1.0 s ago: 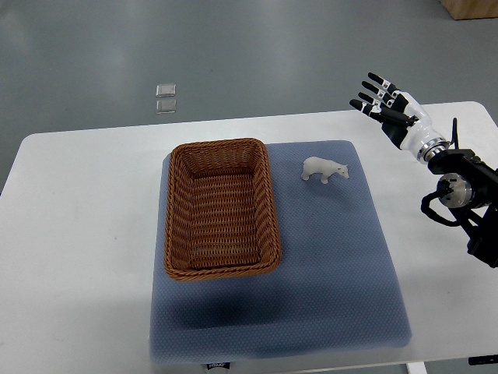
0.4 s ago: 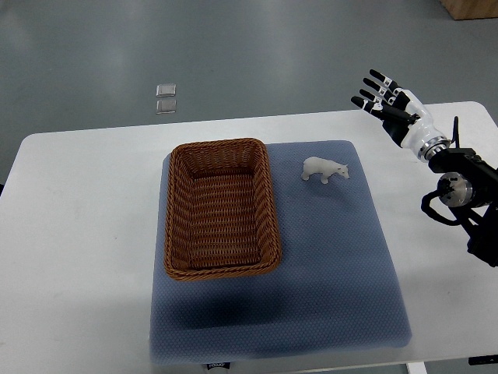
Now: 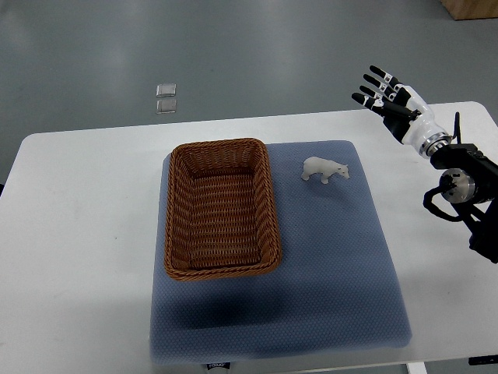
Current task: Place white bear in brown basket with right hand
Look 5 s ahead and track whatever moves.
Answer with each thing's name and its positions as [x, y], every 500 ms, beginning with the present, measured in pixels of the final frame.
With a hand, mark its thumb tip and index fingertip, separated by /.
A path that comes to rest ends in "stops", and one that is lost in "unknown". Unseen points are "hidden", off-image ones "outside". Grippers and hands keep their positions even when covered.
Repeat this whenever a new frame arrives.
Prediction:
white toy bear: [324, 169] [324, 169] [324, 169] [324, 169] [324, 169] [324, 169] [325, 170] [325, 170] [309, 142] [282, 132] [228, 186]
black and white robot hand: [373, 108]/[353, 96] [370, 106]/[350, 93] [362, 113]/[343, 94] [333, 137]/[318, 94] [325, 169]/[302, 120] [325, 184]/[299, 144] [324, 185]/[304, 153] [324, 181]/[309, 157] [308, 152]/[293, 130] [281, 143]/[264, 122] [230, 197]/[207, 181]

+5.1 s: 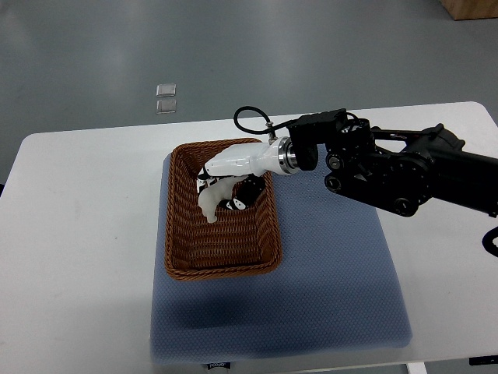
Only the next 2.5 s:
white toy bear: [220, 194] [230, 225] [231, 228] stops
black and white robot hand: [223, 205]/[199, 189] [242, 226]/[209, 213] [258, 189]/[222, 161] [285, 158]/[252, 127] [331, 137]/[305, 118] [367, 120]/[348, 111]

